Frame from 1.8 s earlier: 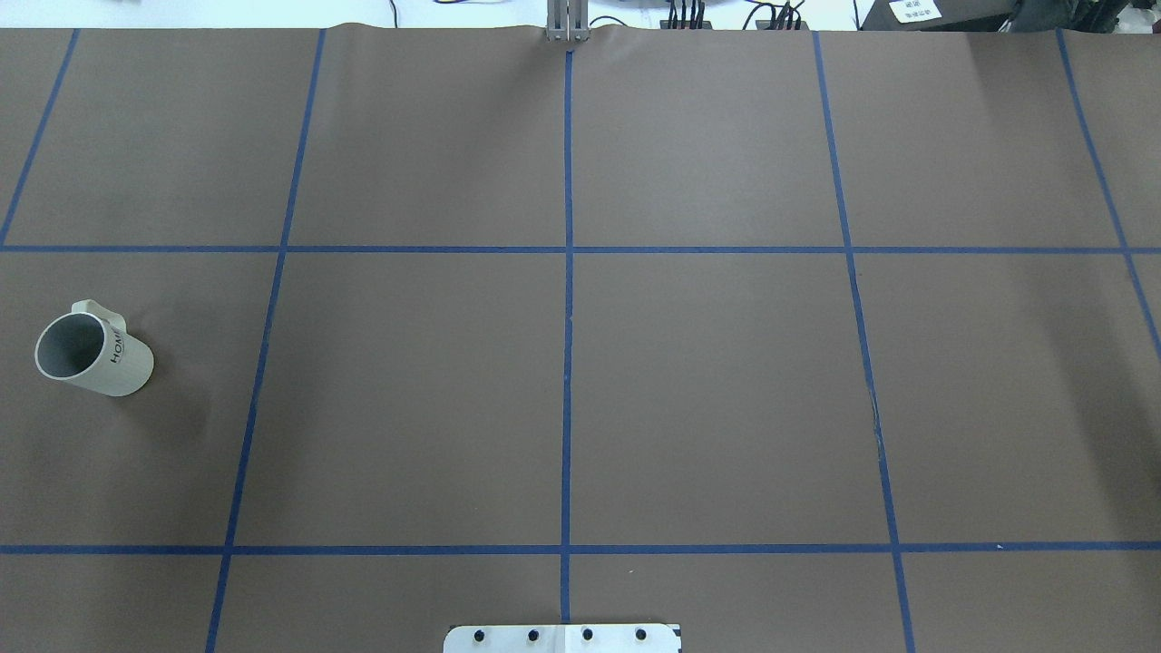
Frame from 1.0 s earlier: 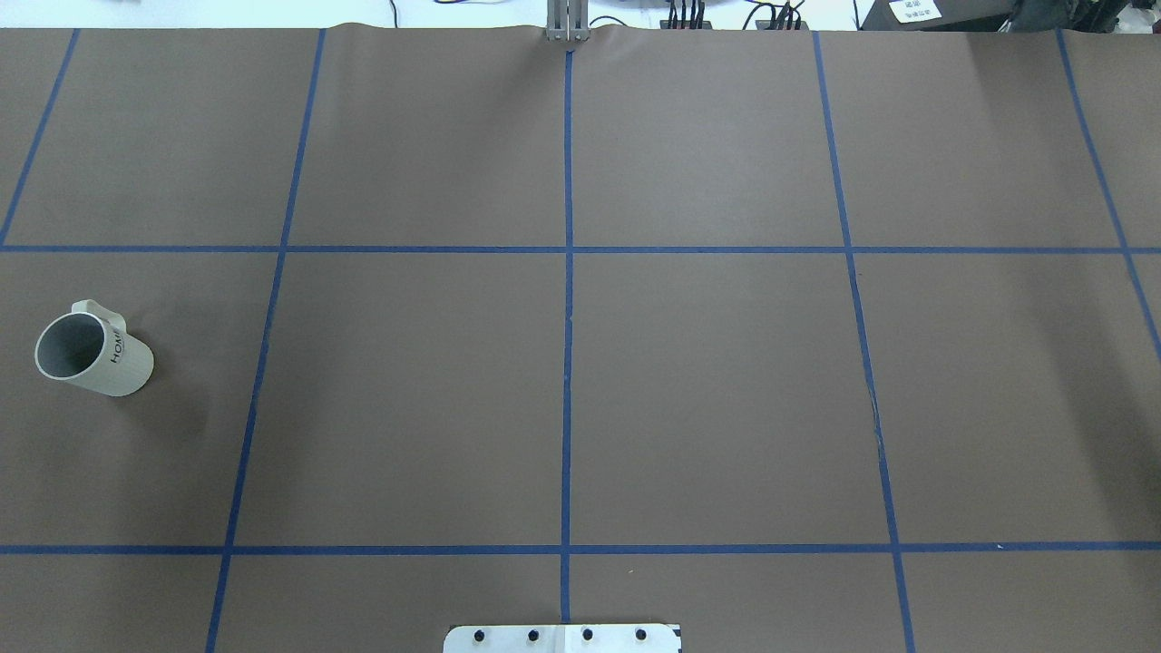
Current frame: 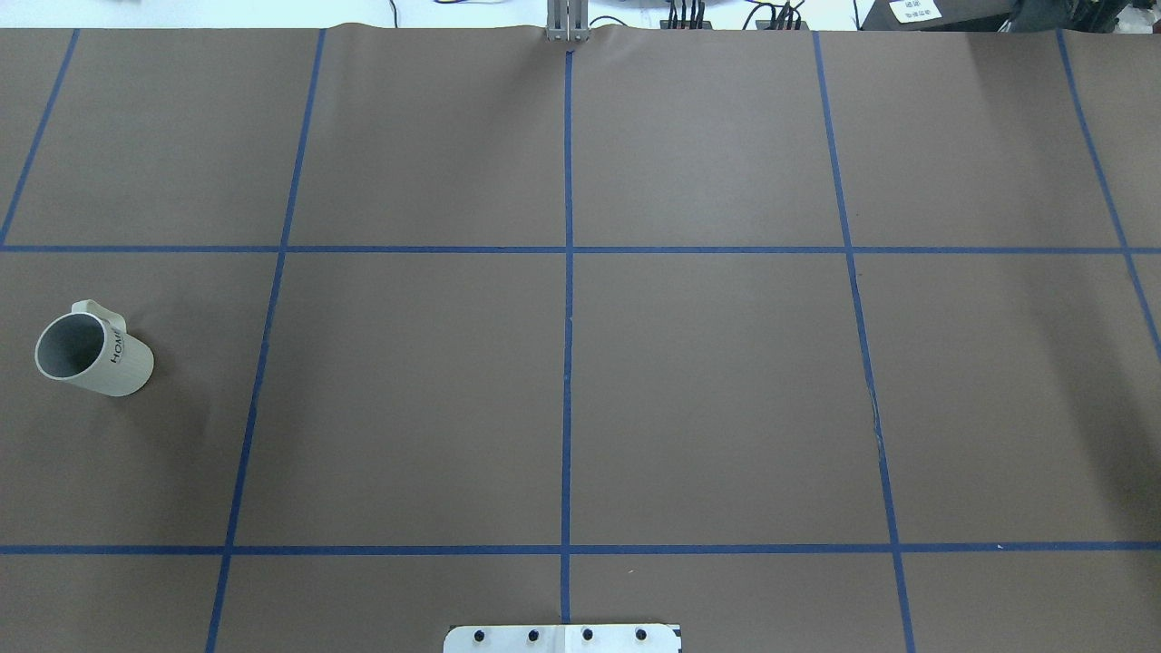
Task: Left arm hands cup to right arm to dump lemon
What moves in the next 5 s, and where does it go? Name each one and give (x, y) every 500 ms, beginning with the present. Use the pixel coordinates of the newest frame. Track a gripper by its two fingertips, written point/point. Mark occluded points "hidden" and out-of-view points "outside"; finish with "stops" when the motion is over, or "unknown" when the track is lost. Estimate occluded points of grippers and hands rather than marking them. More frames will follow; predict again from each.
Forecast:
white mug: (96, 352) (96, 352) (96, 352) (96, 352) (96, 352) (95, 358) (98, 364) (159, 294) (287, 167) (421, 120) (475, 112)
robot's left gripper: outside outside outside (3, 303)/(67, 311) (16, 341)/(73, 351) (44, 357)/(51, 358) (53, 357)/(56, 357) (101, 281)/(104, 281) (227, 171)/(230, 169) (385, 128)/(388, 126) (434, 122)/(436, 120)
robot's right gripper: outside outside outside (1117, 227)/outside (1114, 228)/outside (1114, 228)/outside (1107, 227)/outside (1036, 181)/(1092, 155) (883, 142)/(931, 103) (689, 153)/(740, 106) (574, 201)/(634, 145)

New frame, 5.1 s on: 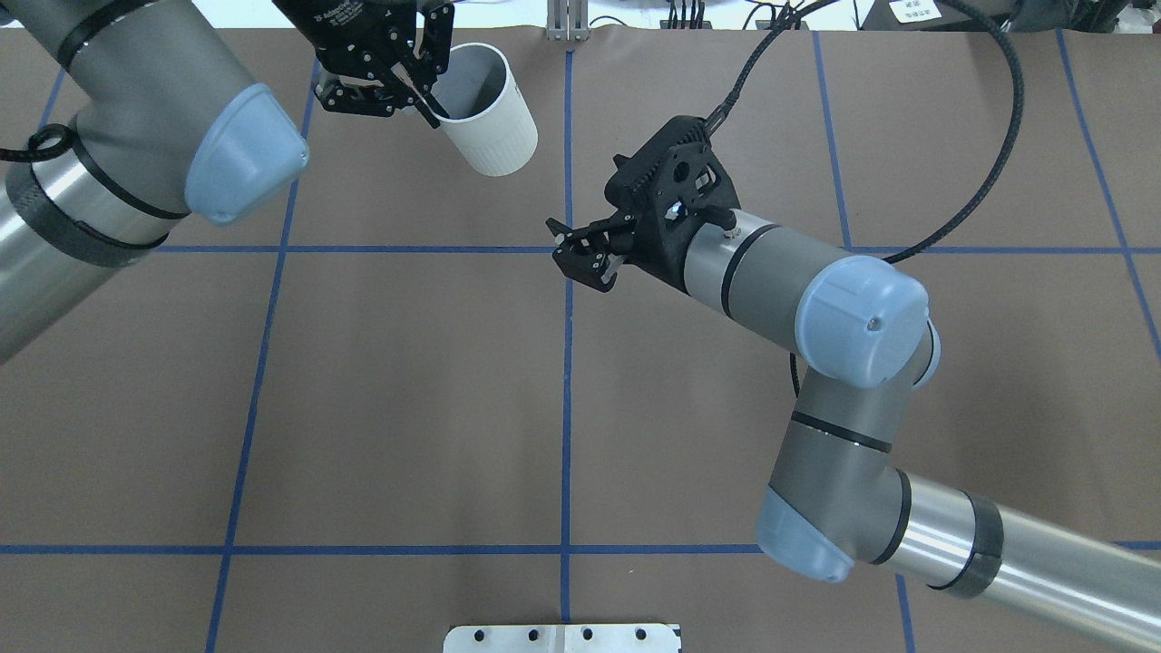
white mug: (484, 111) (500, 129) (517, 147) (536, 165) (554, 183) (570, 198) (571, 198) (572, 199) (573, 200) (574, 206) (597, 212)
yellow lemon: hidden hidden hidden hidden hidden hidden hidden hidden (572, 213) (580, 219) (593, 225)
robot's left gripper: (436, 121)/(439, 119) (458, 144)/(461, 141) (486, 174)/(489, 172) (508, 196)/(511, 194) (515, 208)/(519, 206) (518, 214)/(522, 212) (522, 220)/(525, 218) (523, 221)/(526, 219) (524, 222)/(527, 220) (489, 219)/(538, 182) (391, 180)/(473, 126)
robot's right gripper: (557, 218)/(617, 160) (532, 249)/(594, 189) (532, 244)/(595, 185) (532, 244)/(596, 184) (533, 241)/(597, 182) (534, 241)/(598, 182) (534, 242)/(598, 182) (535, 241)/(599, 182) (539, 240)/(597, 186) (545, 247)/(602, 194) (564, 251)/(620, 200)

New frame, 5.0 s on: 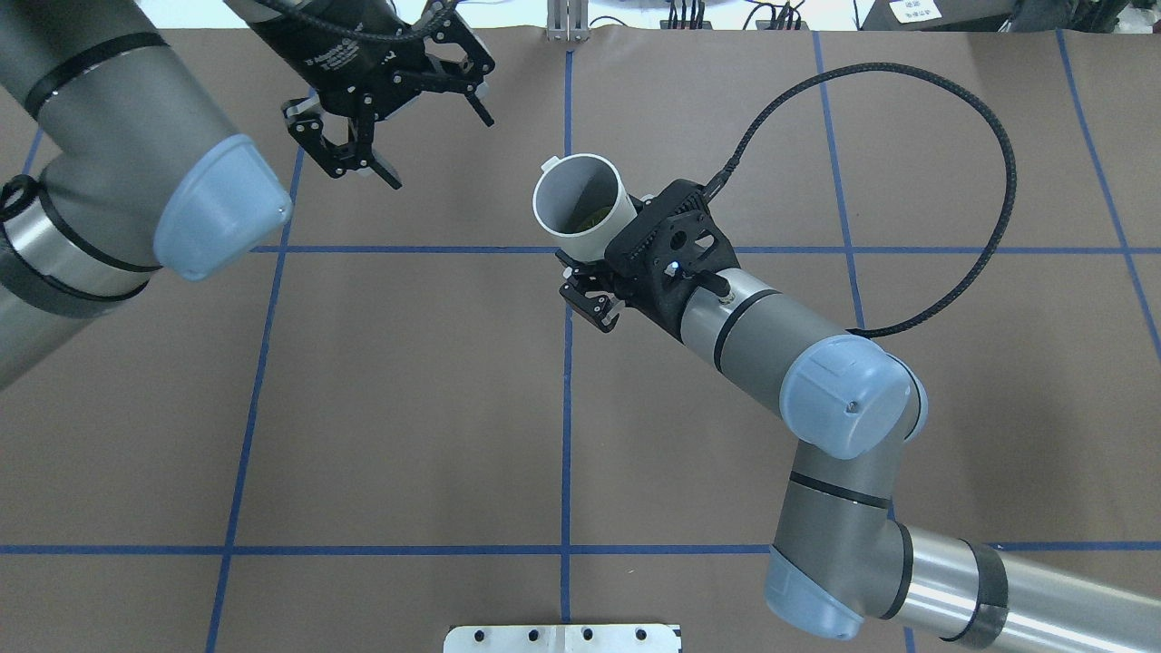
white mug: (588, 212) (705, 206) (823, 199) (931, 213) (1067, 269) hidden hidden hidden hidden hidden hidden
robot's left gripper: (402, 181)/(484, 125) (207, 179)/(287, 154) (16, 177)/(92, 193) outside/(57, 211) outside/(34, 220) outside/(33, 221) outside/(37, 218) stops
robot's right gripper: (562, 252)/(617, 200) (613, 233)/(672, 192) (743, 217)/(808, 186) (896, 251)/(959, 233) (1062, 297)/(1103, 288) outside outside outside outside outside outside

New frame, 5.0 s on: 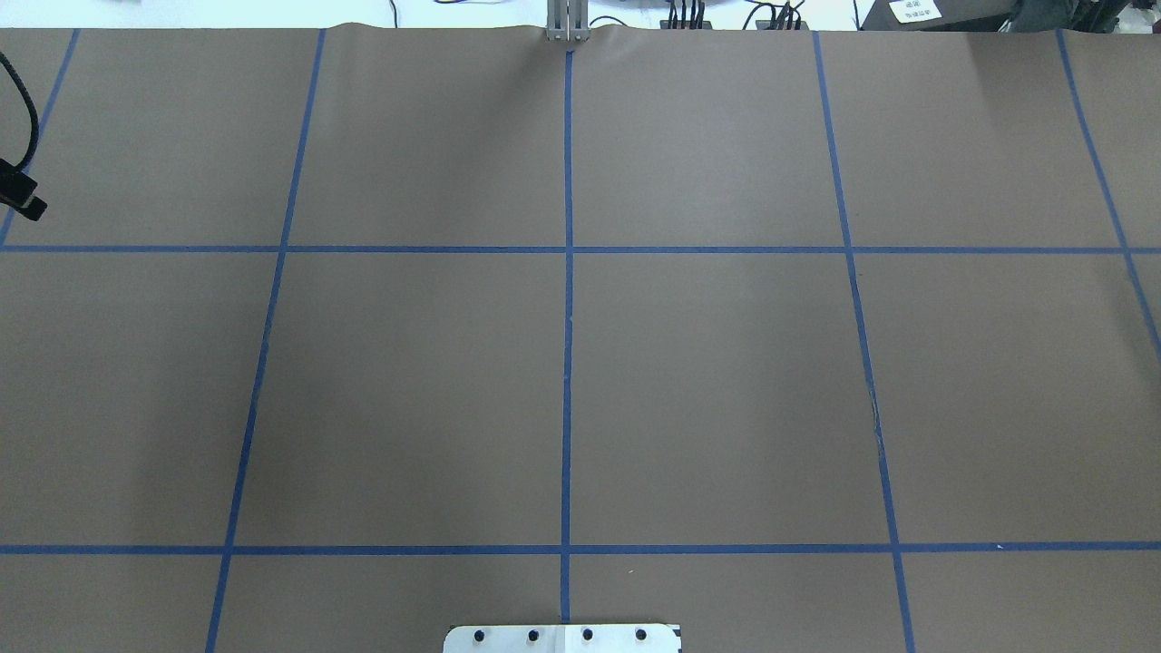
robot's left gripper: outside/(38, 212) outside/(40, 211) outside/(41, 211) outside/(40, 212) outside/(42, 212) outside/(44, 215) outside/(44, 216) outside/(47, 214) outside/(68, 201) (69, 153)/(146, 150) (224, 137)/(303, 121)
robot's right gripper: outside outside outside outside outside outside outside outside outside (994, 93)/(1047, 75) (827, 113)/(895, 86)

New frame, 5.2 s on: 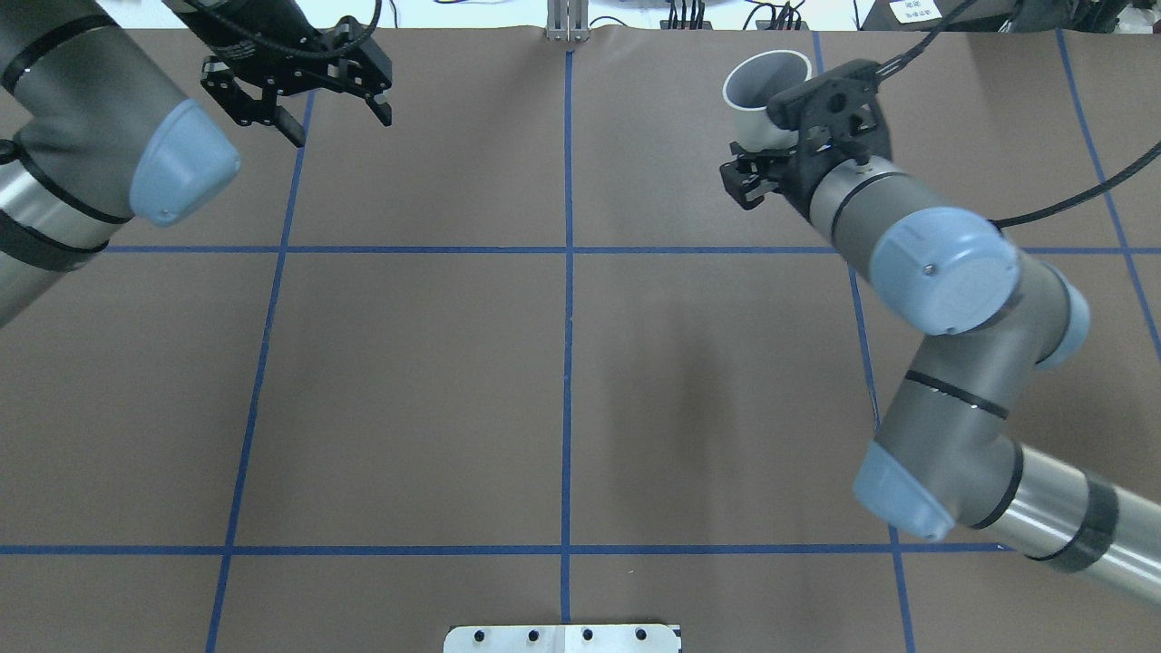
white mug: (771, 103) (647, 140) (595, 148) (586, 149) stops
robot's left gripper: (303, 138)/(382, 120) (388, 110)/(468, 89) (437, 112)/(515, 84) (473, 139)/(549, 109) (505, 160)/(566, 138) (530, 158)/(559, 148) (530, 159)/(559, 148) (533, 159)/(557, 150) (536, 158)/(554, 152) (543, 156)/(545, 155) (540, 157)/(543, 156)
robot's right gripper: (737, 147)/(806, 117) (621, 183)/(686, 152) (572, 184)/(638, 159) (560, 181)/(629, 161) (560, 182)/(628, 162) (563, 184)/(631, 164) (563, 186)/(631, 165) (563, 187)/(631, 166) (562, 188)/(630, 167) (563, 190)/(631, 169) (565, 195)/(639, 172)

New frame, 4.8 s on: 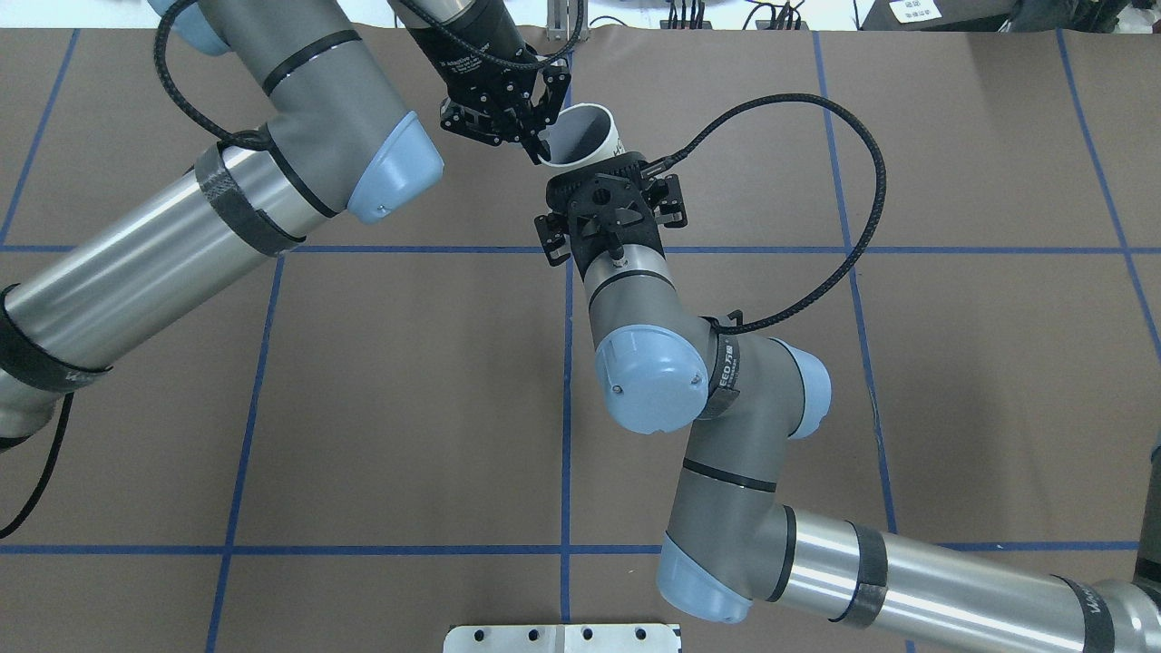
white mug: (588, 154) (588, 154) (589, 156) (587, 148) (562, 109) (506, 49) (406, 61) (261, 159) (152, 245) (111, 287) (118, 296)
robot's left gripper: (541, 157)/(544, 156) (540, 157)/(543, 156) (542, 155)/(545, 154) (537, 141)/(540, 140) (510, 84)/(513, 83) (463, 32)/(466, 30) (366, 32)/(369, 31) (219, 138)/(221, 138) (87, 245)/(89, 246) (64, 270)/(66, 271) (75, 279)/(77, 280)
robot's right gripper: (564, 195)/(639, 171) (566, 198)/(640, 174) (560, 221)/(633, 195) (562, 226)/(636, 199) (563, 222)/(638, 195) (599, 199)/(671, 174) (711, 169)/(782, 148) (829, 131)/(901, 111) (956, 101)/(1029, 81) (1028, 99)/(1103, 83) (1080, 103)/(1155, 85)

